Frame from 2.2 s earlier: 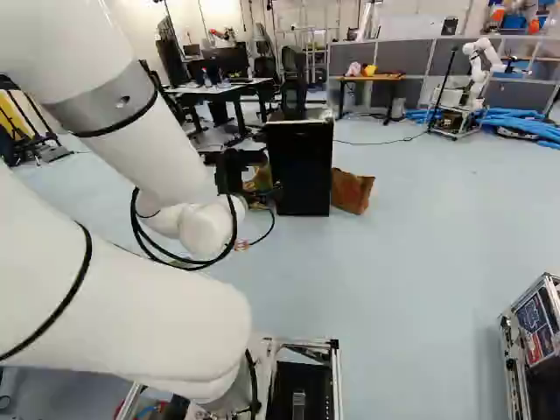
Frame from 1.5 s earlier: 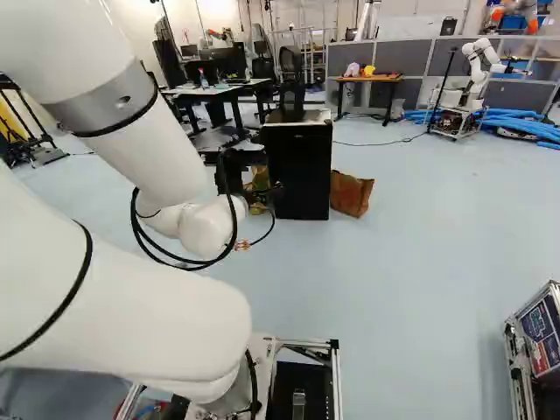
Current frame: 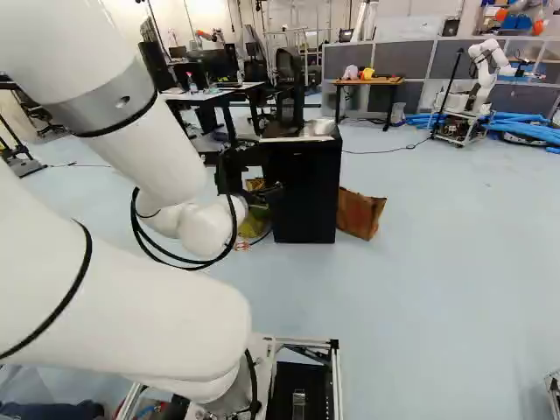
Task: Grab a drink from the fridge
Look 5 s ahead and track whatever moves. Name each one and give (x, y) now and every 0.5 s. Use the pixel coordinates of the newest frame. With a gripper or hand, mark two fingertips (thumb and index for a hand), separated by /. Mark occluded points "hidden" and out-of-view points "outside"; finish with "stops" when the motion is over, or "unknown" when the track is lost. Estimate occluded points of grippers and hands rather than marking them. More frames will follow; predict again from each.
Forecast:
black mini fridge door: (302, 194) (304, 201) (307, 208) (310, 215) (310, 221) (311, 225) (317, 229) (320, 232) stops

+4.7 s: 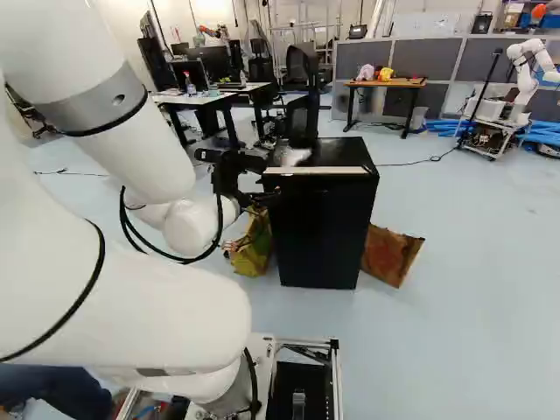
black gripper with orange fingertips: (237, 180)/(279, 190) (238, 181)/(278, 192) (236, 173)/(274, 186) (235, 173)/(270, 187) (233, 176)/(268, 189) (232, 178)/(265, 192) (236, 180)/(265, 193) (242, 183)/(267, 195) (247, 184)/(269, 197) (250, 181)/(270, 195) (252, 178)/(271, 193)

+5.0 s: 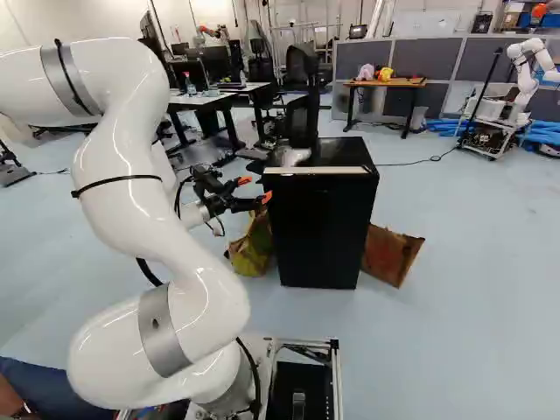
black mini fridge door: (320, 233) (320, 233) (320, 233) (320, 233) (320, 233) (320, 235) (320, 237) (320, 239) (320, 242) (321, 246) (324, 251)
black gripper with orange fingertips: (252, 178)/(271, 193) (255, 178)/(275, 192) (261, 177)/(279, 192) (264, 176)/(283, 192) (266, 176)/(286, 192) (269, 177)/(288, 194) (271, 180)/(288, 198) (272, 184)/(290, 202) (271, 190)/(291, 208) (271, 196)/(293, 216) (280, 205)/(298, 227)

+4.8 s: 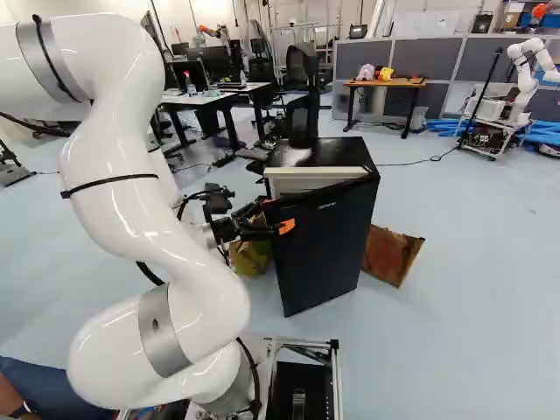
black mini fridge door: (322, 249) (327, 254) (331, 259) (337, 263) (342, 266) (348, 268) (354, 270) (362, 272) (372, 274) (385, 276) (400, 275)
black gripper with orange fingertips: (275, 201)/(295, 221) (287, 211)/(303, 235) (299, 221)/(311, 248) (311, 231)/(317, 262) (322, 239)/(318, 277) (332, 246)/(319, 291) (345, 247)/(325, 291) (362, 249)/(334, 292) (379, 251)/(346, 291) (397, 250)/(359, 288) (420, 244)/(383, 281)

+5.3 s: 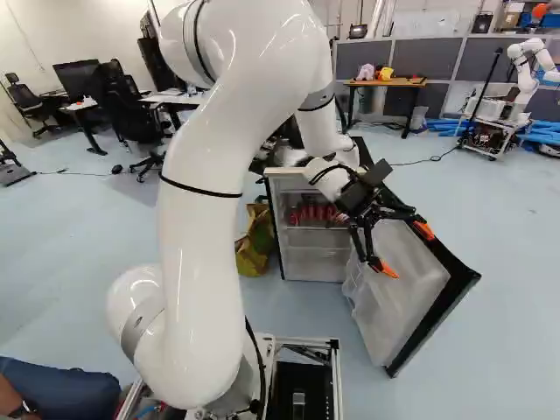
black mini fridge door: (409, 275) (419, 272) stops
black gripper with orange fingertips: (433, 238)/(398, 277) (442, 233)/(412, 271) (436, 228)/(414, 270) (424, 220)/(418, 263) (404, 209)/(414, 250) (376, 199)/(399, 235) (350, 191)/(382, 219) (324, 185)/(364, 204) (306, 186)/(345, 198) (293, 192)/(333, 203) (289, 200)/(330, 209)
human hand: outside outside outside outside outside (50, 417)/(44, 418) (62, 414)/(58, 418) (74, 416)/(69, 418) (74, 415)/(70, 418) (83, 417)/(76, 418) (84, 417)/(77, 418)

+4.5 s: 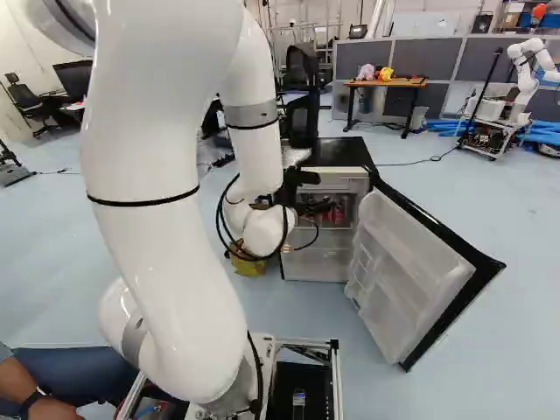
black gripper with orange fingertips: (293, 192)/(333, 203) (289, 200)/(330, 209) (286, 208)/(326, 216) (282, 215)/(322, 222) (282, 221)/(321, 227) (283, 225)/(323, 232) (286, 223)/(325, 230) (289, 219)/(327, 226) (291, 216)/(327, 220) stops

